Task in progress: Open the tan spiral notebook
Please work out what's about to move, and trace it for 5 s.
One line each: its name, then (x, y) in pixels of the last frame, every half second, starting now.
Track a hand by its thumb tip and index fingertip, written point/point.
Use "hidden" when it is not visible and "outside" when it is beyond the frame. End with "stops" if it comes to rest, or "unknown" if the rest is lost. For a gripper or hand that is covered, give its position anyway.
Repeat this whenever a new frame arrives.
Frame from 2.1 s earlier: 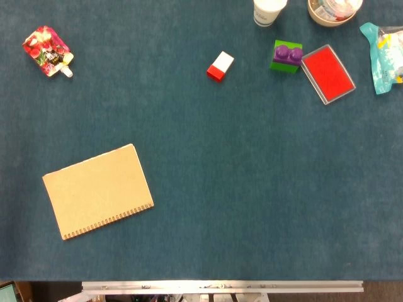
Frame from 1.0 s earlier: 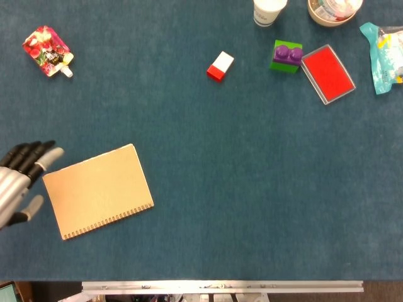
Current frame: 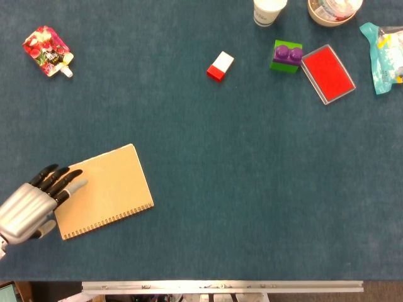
tan spiral notebook: (98, 191) (98, 191) (103, 188) (115, 178) (121, 172) (121, 172) (121, 172) (121, 172) (121, 172) (109, 164) (99, 157)
five-fingered robot hand: (55, 222)/(87, 181) (52, 225)/(81, 184) (61, 222)/(90, 182) (79, 213)/(109, 174) (98, 223)/(125, 185) (119, 248)/(138, 210) (148, 247)/(160, 214) (156, 235)/(163, 203) (158, 224)/(162, 192) (151, 203)/(154, 171) (132, 174)/(132, 141)

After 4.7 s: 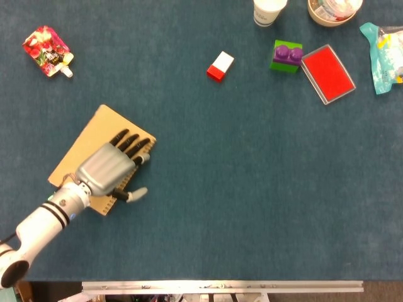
tan spiral notebook: (103, 160) (97, 155) (94, 152) (94, 152) (101, 154) (115, 153) (123, 152) stops
five-fingered robot hand: (147, 189)/(149, 158) (123, 164)/(120, 130) (74, 163)/(65, 131) (52, 189)/(41, 163) (72, 199)/(58, 177) (89, 201)/(81, 176) (75, 188)/(90, 151) (77, 185)/(109, 147) (86, 182)/(121, 148) (89, 180)/(124, 146) (93, 180)/(126, 146)

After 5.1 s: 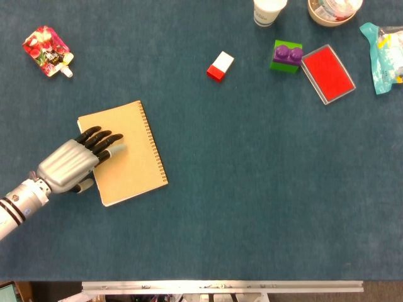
tan spiral notebook: (123, 152) (132, 145) (137, 140) (137, 140) (137, 140) (137, 142) (125, 147) (105, 152) (93, 160) (110, 167) (124, 169)
five-fingered robot hand: (94, 181)/(126, 147) (108, 175)/(137, 141) (122, 165)/(149, 133) (128, 162)/(152, 141) (137, 162)/(159, 147) (141, 161)/(155, 159) (127, 163)/(140, 162) (113, 165)/(125, 166) (118, 173)/(129, 173) (148, 187)/(160, 189) (170, 192)/(188, 191)

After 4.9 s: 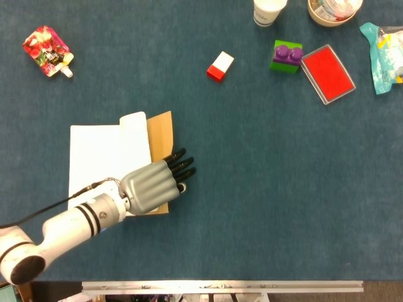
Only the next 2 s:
tan spiral notebook: (120, 168) (139, 172) (141, 174) stops
five-fingered robot hand: (165, 191)/(180, 192) (192, 195)/(218, 187) (205, 195)/(234, 184) (169, 165)/(198, 145) (59, 141)/(76, 98)

